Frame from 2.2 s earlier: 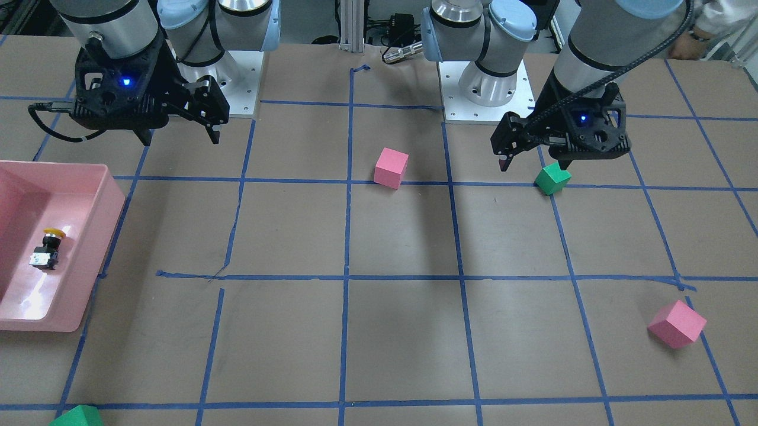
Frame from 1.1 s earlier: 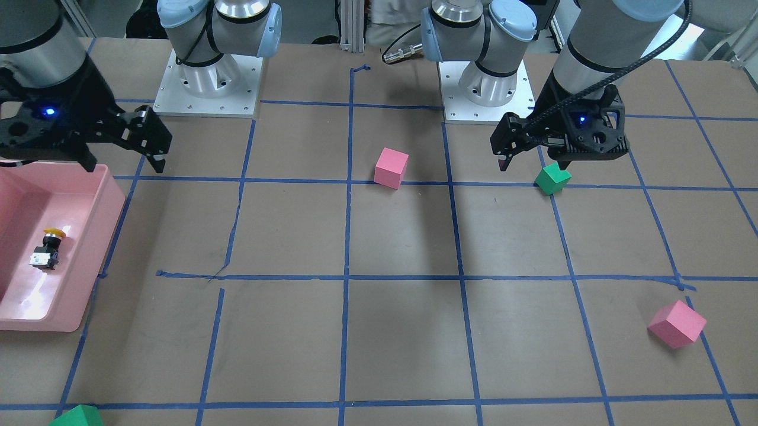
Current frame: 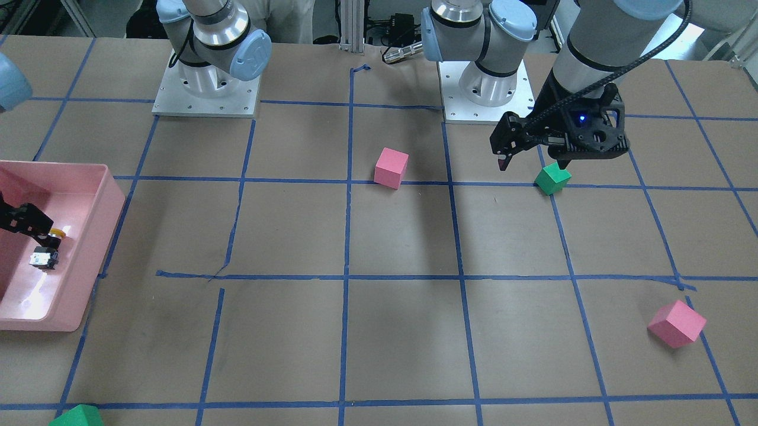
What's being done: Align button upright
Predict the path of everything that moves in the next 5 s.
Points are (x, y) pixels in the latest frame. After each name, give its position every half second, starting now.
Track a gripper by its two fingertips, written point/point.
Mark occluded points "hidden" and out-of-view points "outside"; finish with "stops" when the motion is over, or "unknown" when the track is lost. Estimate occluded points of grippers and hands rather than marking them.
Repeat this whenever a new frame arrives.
yellow-capped push button: (46, 250) (46, 250) (46, 250) (46, 250) (46, 250) (32, 244) (16, 238) (135, 245) hidden hidden hidden
robot's right gripper: (48, 244)/outside (59, 255)/(12, 255) (66, 255)/(19, 257) (69, 255)/(22, 257) (64, 256)/(30, 258) (44, 256)/(22, 257) (28, 243)/(2, 246) (138, 253)/(112, 257) (282, 258)/(260, 261) (357, 270)/(338, 274) (367, 276)/(349, 281)

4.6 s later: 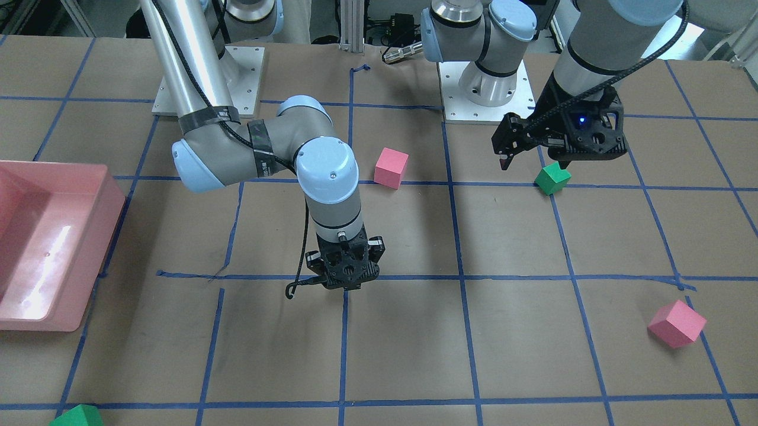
robot's left gripper: (559, 162)/(505, 165) (558, 163)/(505, 165) (560, 161)/(506, 164) (566, 164)/(511, 167) (553, 183)/(500, 186) (484, 226)/(435, 226) (431, 245)/(386, 244) (408, 259)/(366, 257) (392, 265)/(351, 263) (383, 267)/(347, 265) (368, 267)/(354, 267)
robot's right gripper: (360, 271)/(341, 276) (367, 277)/(349, 281) (371, 274)/(345, 281) (341, 265)/(294, 278) (220, 214)/(162, 225) (201, 146)/(134, 157) (225, 140)/(160, 152) (230, 144)/(168, 157) stops

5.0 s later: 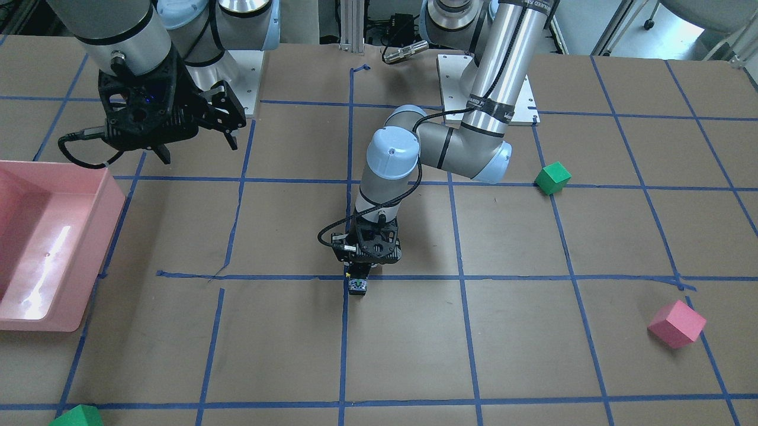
yellow-capped push button: (354, 275) (349, 268) (343, 262) (339, 257) (339, 258) (339, 258) (342, 260) stops
robot's left gripper: (368, 267)/(354, 267) (363, 261)/(349, 264) (343, 251)/(332, 260) (338, 243)/(332, 255) (335, 245)/(331, 258) (337, 247)/(333, 261) (344, 243)/(337, 271) (366, 245)/(357, 284) (404, 266)/(394, 305) (494, 278)/(462, 304) (573, 228)/(520, 238)

